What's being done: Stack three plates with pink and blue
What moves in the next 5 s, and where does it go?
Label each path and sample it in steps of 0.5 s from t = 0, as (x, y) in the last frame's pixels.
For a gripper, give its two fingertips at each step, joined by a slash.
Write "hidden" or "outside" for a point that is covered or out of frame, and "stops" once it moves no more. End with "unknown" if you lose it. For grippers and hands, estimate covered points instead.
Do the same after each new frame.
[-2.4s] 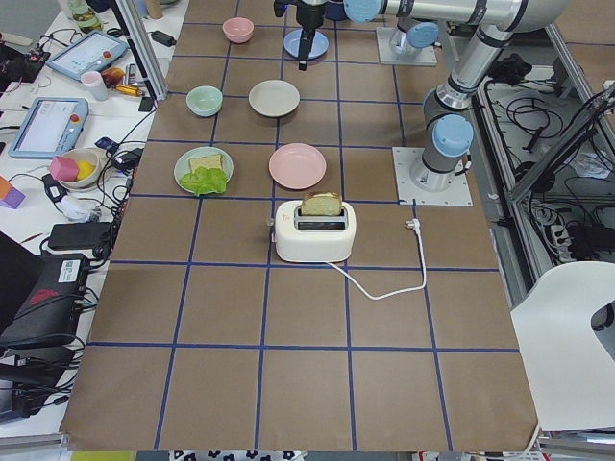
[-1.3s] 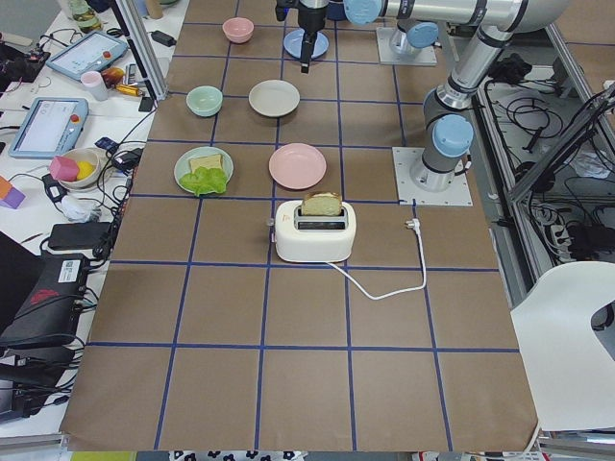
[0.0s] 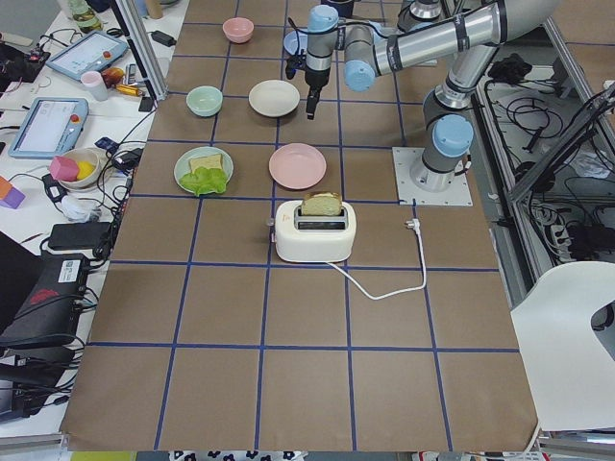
pink plate: (297, 165) (297, 165) (297, 165) (297, 165) (297, 165) (297, 165) (297, 165) (297, 166) (296, 166) (289, 158) (282, 151)
robot's left gripper: (310, 119)/(316, 103) (308, 128)/(313, 112) (303, 135)/(306, 119) (300, 142)/(302, 125) (300, 146)/(301, 132) (299, 148)/(300, 137) (298, 151)/(299, 142) (299, 152)/(299, 146) (299, 151)/(299, 150) (294, 150)/(294, 149) (287, 137)/(287, 136)
robot's right gripper: outside outside outside outside outside (293, 11)/outside (299, 25)/(301, 15) (305, 32)/(307, 22) (305, 35)/(307, 27) (304, 37)/(306, 31) (306, 36)/(306, 35)

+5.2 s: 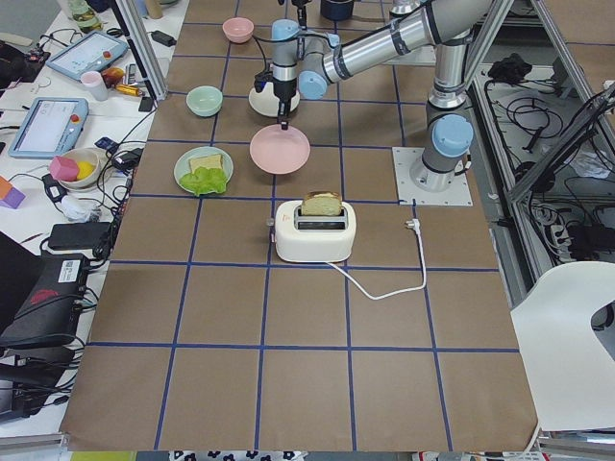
pink plate: (280, 149) (274, 124) (271, 104) (268, 90) (267, 85) (270, 88) (273, 92) stops
blue plate: (306, 43) hidden hidden (297, 33) (296, 32) (296, 32) (296, 33) (294, 33) stops
robot's left gripper: (285, 131)/(285, 130) (278, 107)/(279, 107) (276, 87)/(276, 86) (270, 69)/(271, 68) (270, 68)/(271, 68) (272, 73)/(272, 72) (276, 79)/(276, 78) stops
robot's right gripper: (306, 36)/(306, 35) (304, 29)/(304, 29) (300, 20)/(300, 20) (299, 18)/(299, 18) (299, 18)/(299, 18) (299, 19)/(299, 18) (299, 19)/(300, 19) (298, 17)/(299, 16) stops

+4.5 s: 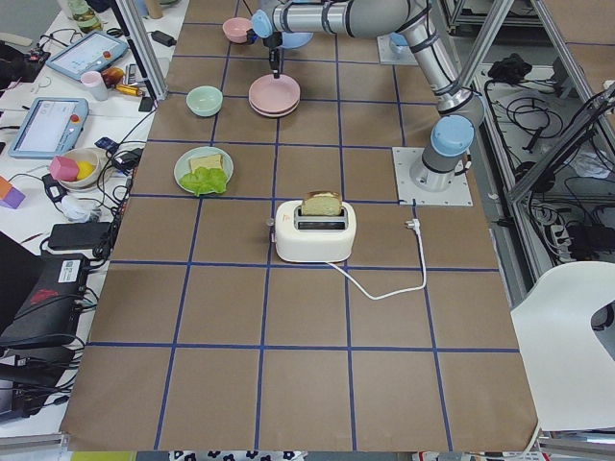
blue plate: (290, 33) (290, 33) (290, 34) (289, 36) (289, 42) (286, 52) (280, 64) (274, 76) (274, 84) (274, 92) (274, 93)
robot's left gripper: (277, 80)/(277, 79) (277, 80)/(277, 80) (276, 81)/(277, 77) (274, 73)/(277, 65) (272, 49)/(275, 41) (267, 35)/(271, 25) (268, 29)/(273, 18) (271, 31)/(277, 20) (284, 40)/(290, 29) (297, 49)/(301, 36) (303, 60)/(307, 44)
robot's right gripper: (294, 18)/(295, 17) (294, 18)/(294, 18) (294, 18)/(294, 18) (293, 22)/(294, 22) (294, 27)/(294, 27) (293, 36)/(293, 36) (290, 47)/(290, 46) (282, 59)/(282, 59) (282, 67)/(283, 67) (283, 72)/(284, 70) (270, 63)/(276, 52)

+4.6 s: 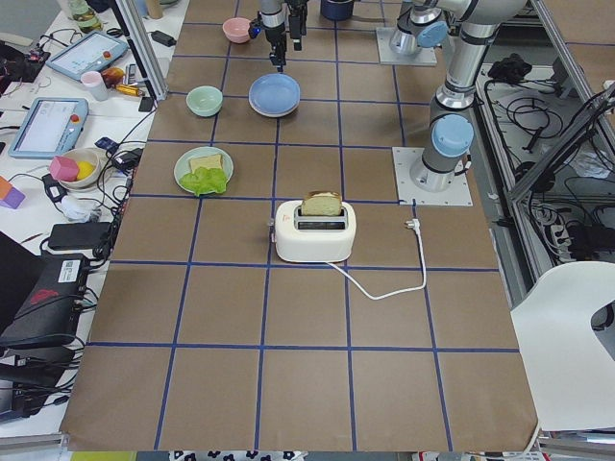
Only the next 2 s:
robot's right gripper: (282, 73)/(284, 69) (267, 57)/(273, 44) (270, 18)/(271, 6) outside outside

